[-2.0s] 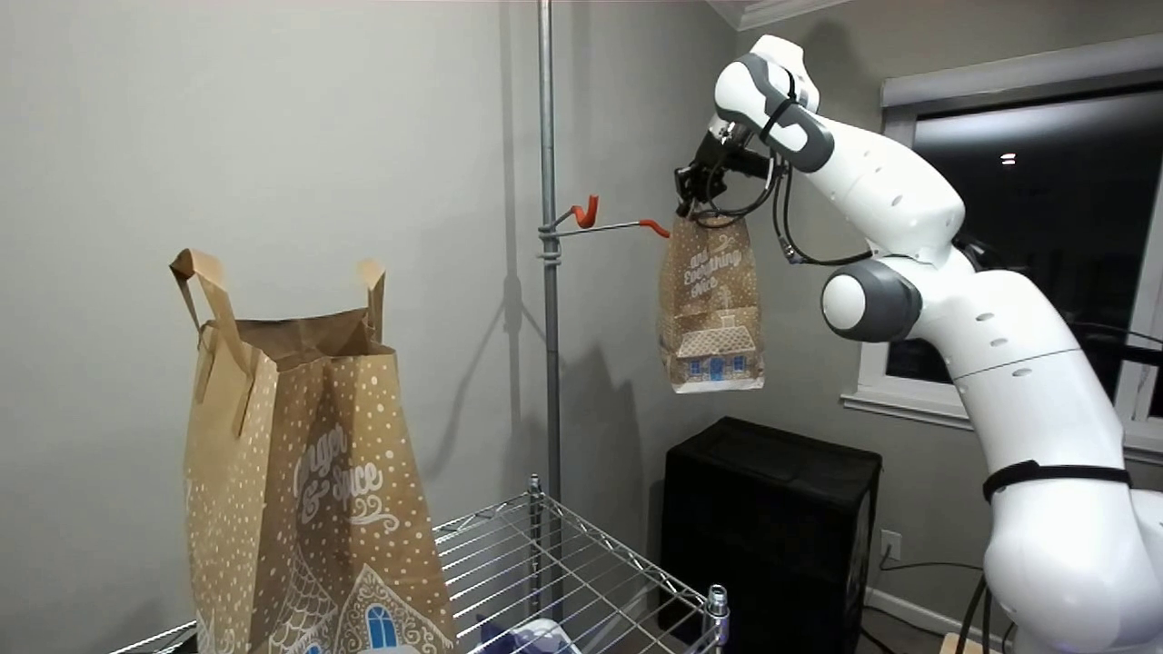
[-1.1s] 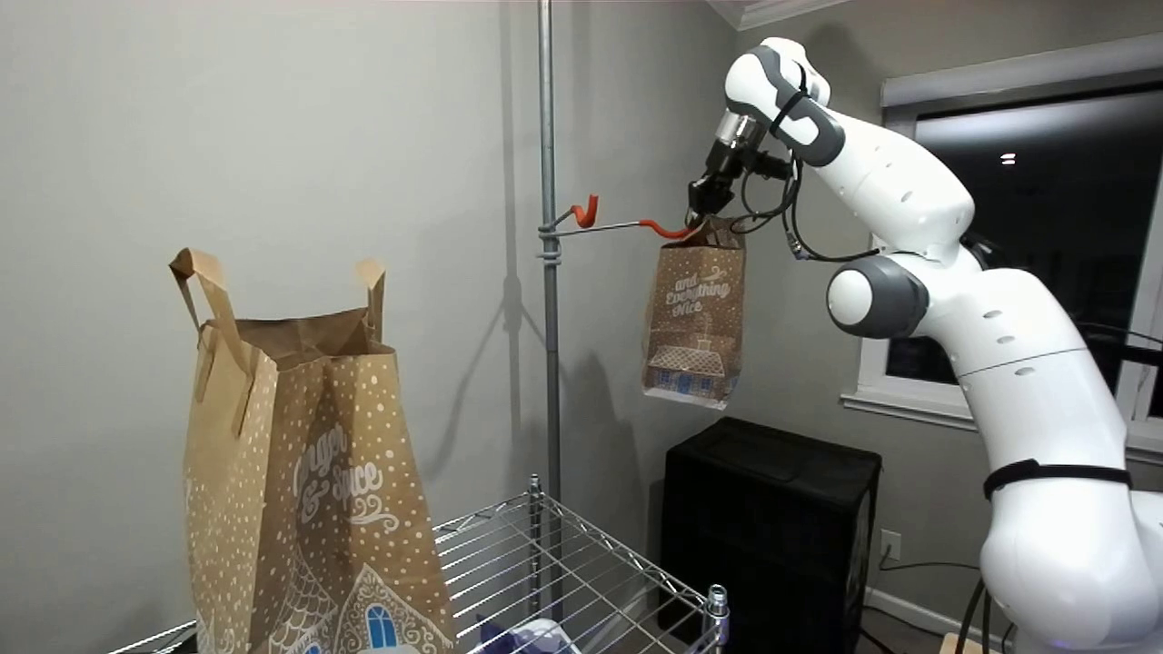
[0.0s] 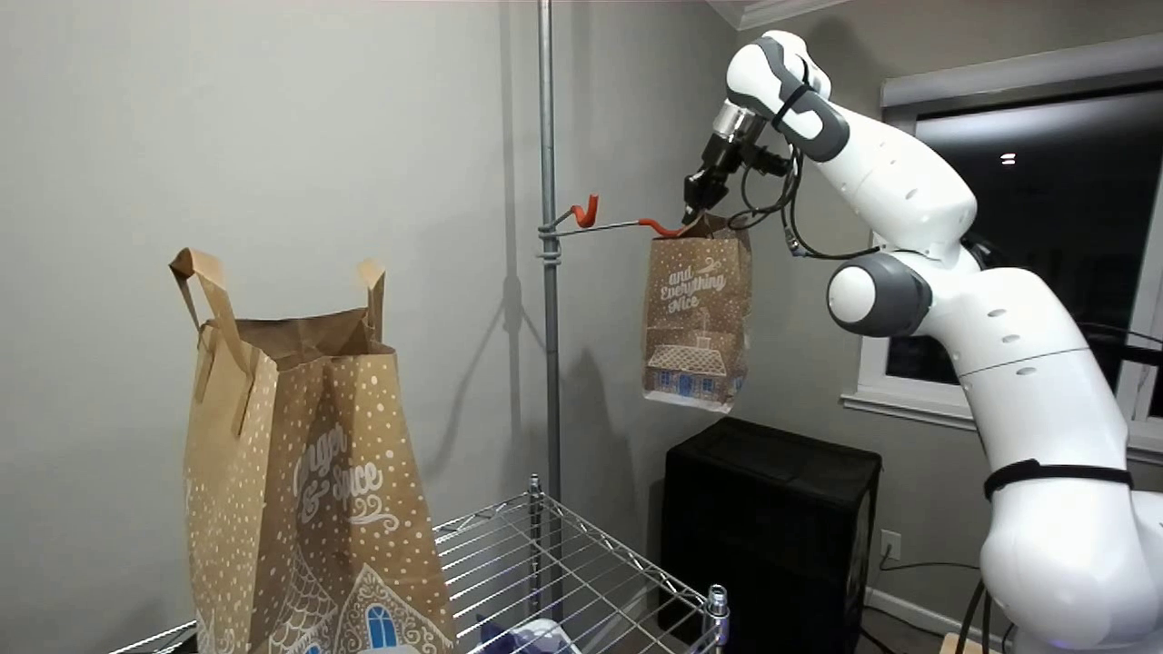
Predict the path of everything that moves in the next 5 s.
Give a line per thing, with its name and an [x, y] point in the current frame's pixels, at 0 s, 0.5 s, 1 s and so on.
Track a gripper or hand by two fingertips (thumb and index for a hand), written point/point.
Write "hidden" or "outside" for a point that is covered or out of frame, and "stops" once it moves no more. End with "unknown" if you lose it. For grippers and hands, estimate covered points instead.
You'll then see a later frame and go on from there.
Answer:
brown paper bag with "and Everything Nice" lettering: [696, 314] [693, 316] [692, 319] [688, 324] [681, 330] [674, 337] stops
gripper: [688, 225]/[687, 225] [686, 224]/[685, 224] [690, 230]/[689, 230] [685, 234]/[680, 234] [696, 222]/[679, 220] [707, 199]/[684, 196] [704, 194]/[681, 191] [698, 182]/[675, 179] [694, 154]/[670, 148] [682, 146]/[655, 137] [674, 160]/[642, 150]

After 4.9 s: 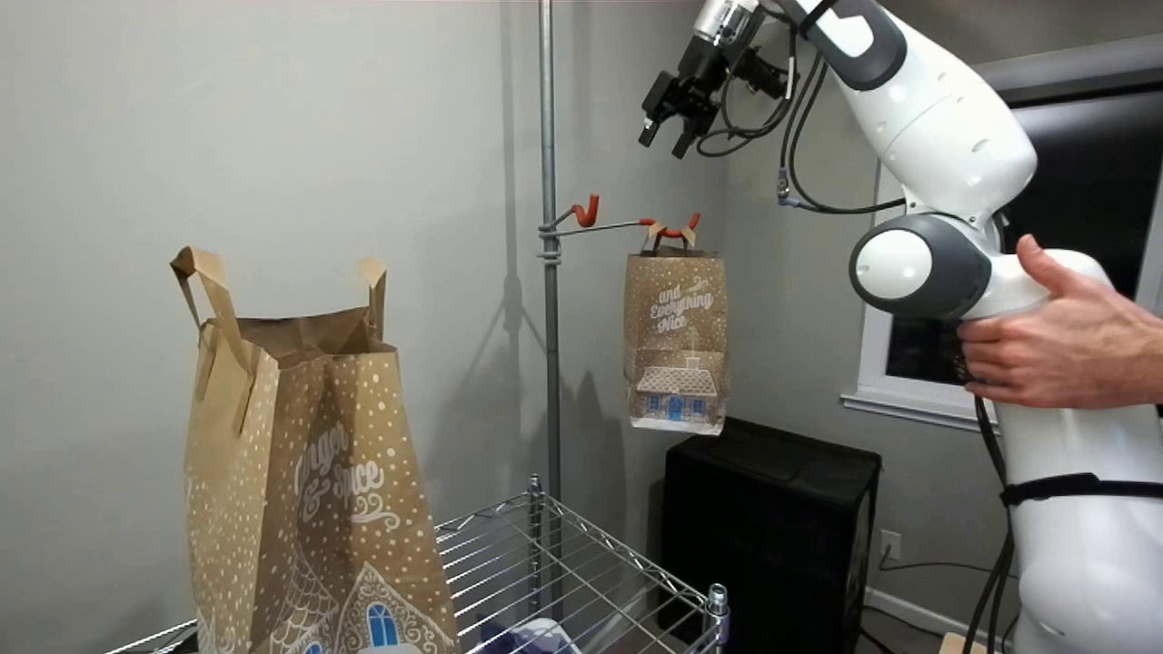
human hand: [1025, 240]/[959, 331] [1052, 241]/[975, 331] [1054, 263]/[981, 327] [1066, 263]/[993, 325] [1064, 264]/[993, 325] [1061, 265]/[993, 325] [1058, 265]/[992, 325] [1088, 261]/[1011, 321] [1131, 256]/[1041, 316] [1150, 255]/[1052, 315] [1151, 260]/[1054, 318]
gripper: [676, 157]/[644, 146] [675, 163]/[643, 152] [685, 169]/[654, 157] [703, 148]/[675, 133] [738, 157]/[711, 147] [731, 168]/[705, 158] [735, 164]/[709, 153] [756, 142]/[731, 130] [785, 103]/[764, 85] [794, 99]/[775, 80] [797, 102]/[779, 84]

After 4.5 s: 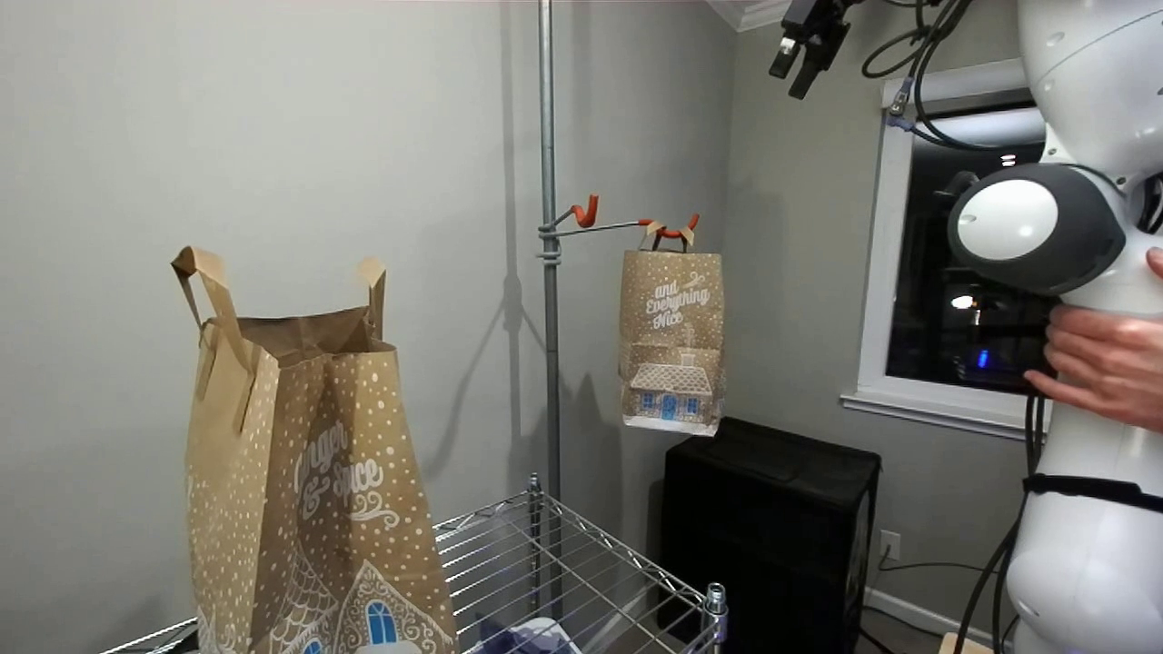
human hand: [1150, 254]/[1052, 314] [1151, 259]/[1054, 318] [1152, 264]/[1056, 322] [1151, 269]/[1058, 325] [1142, 271]/[1057, 325] [1136, 273]/[1057, 325] [1161, 277]/[1080, 323] [1161, 290]/[1121, 327] [1161, 327]/[1141, 363] outside outside
gripper: [794, 97]/[775, 79] [797, 102]/[779, 84] [806, 100]/[789, 80] [863, 136]/[842, 130] [877, 148]/[853, 147] [906, 155]/[875, 155] [917, 146]/[886, 146] [926, 175]/[894, 186] [886, 220]/[863, 238] [867, 248]/[854, 274] [867, 252]/[854, 278]

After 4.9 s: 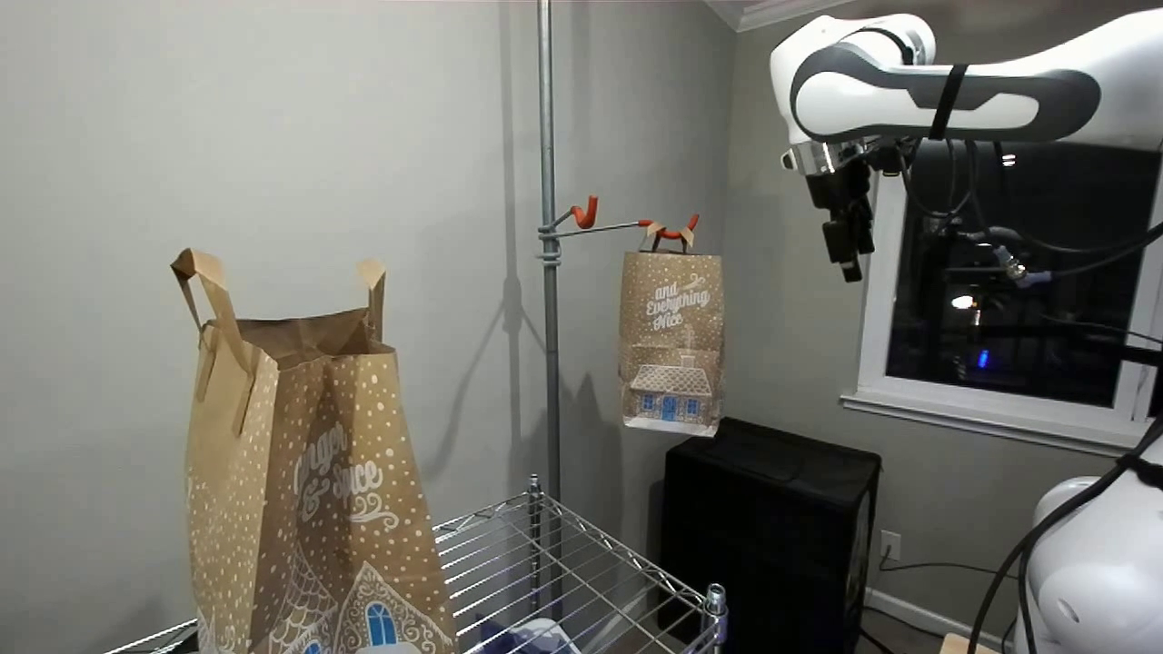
gripper: [868, 252]/[855, 278] [864, 251]/[851, 278] [787, 252]/[770, 283] [695, 279]/[647, 306] [605, 286]/[535, 299] [597, 288]/[525, 300] [596, 289]/[525, 301] [519, 303]/[441, 311] [441, 272]/[345, 263] [398, 304]/[294, 305] [352, 309]/[241, 305]

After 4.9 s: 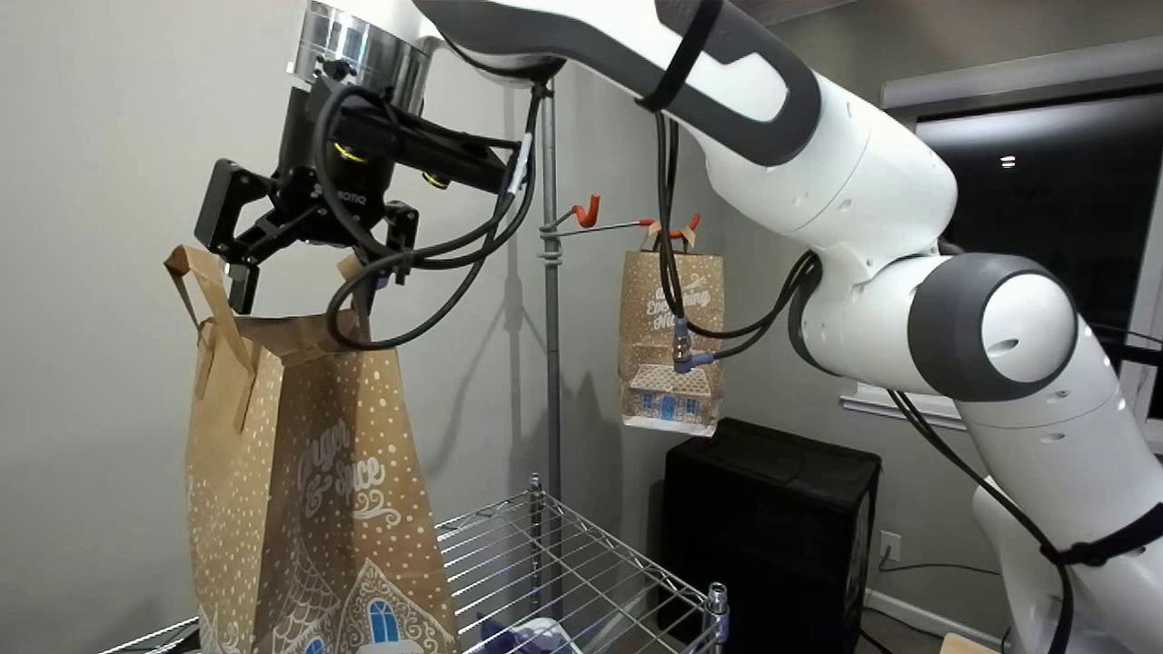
brown paper bag with "Ginger & Spice" lettering: [309, 498] [301, 500] [293, 503] [287, 503] [287, 503] [287, 503] [282, 504] [285, 505] [280, 503] [371, 466] [462, 428]
gripper: [358, 312]/[248, 310] [325, 301]/[202, 296] [309, 312]/[181, 322] [302, 324]/[222, 337] [297, 327]/[238, 336] [311, 315]/[192, 330] [272, 315]/[130, 325] [268, 328]/[141, 349] [258, 322]/[194, 336] [334, 276]/[330, 277] [426, 213]/[424, 213]

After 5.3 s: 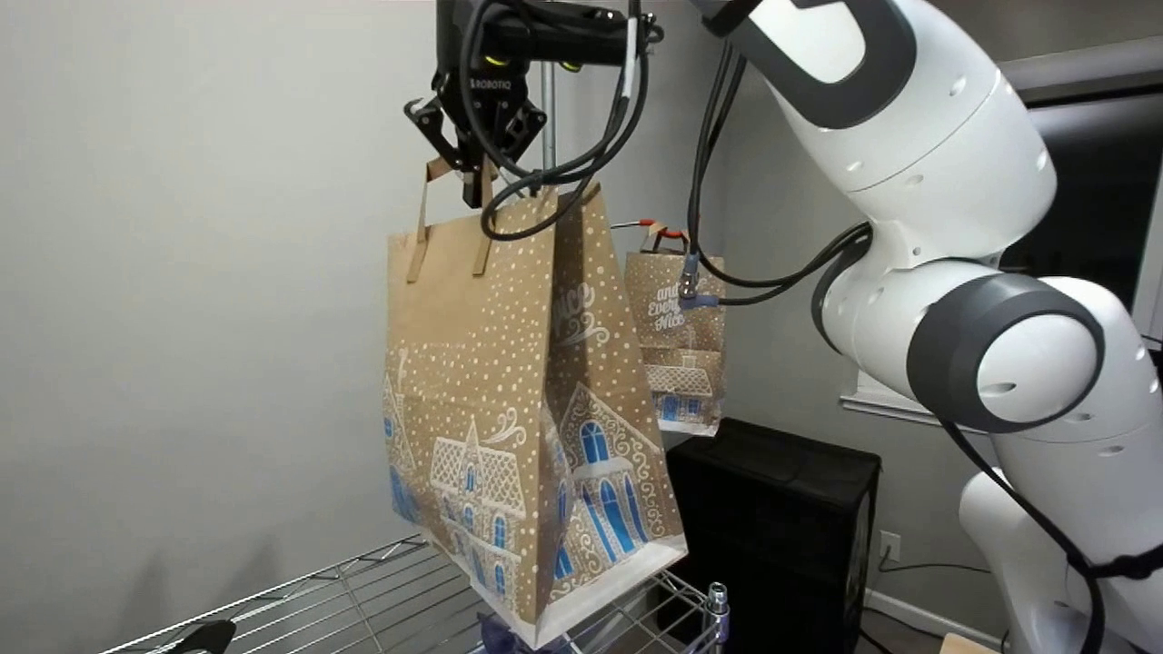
brown paper bag with "Ginger & Spice" lettering: [523, 403] [650, 348] [687, 312] [694, 319] [685, 316] [680, 306] [689, 289] [701, 290] [710, 295] [691, 306] [632, 296]
gripper: [477, 203]/[476, 203] [587, 174]/[586, 174] [637, 167]/[636, 168] [640, 193]/[639, 193] [643, 192]/[643, 193] [628, 196]/[628, 196] [642, 187]/[642, 188] [685, 170]/[685, 171] [678, 190]/[679, 190] [661, 203]/[661, 204] [610, 182]/[611, 183]

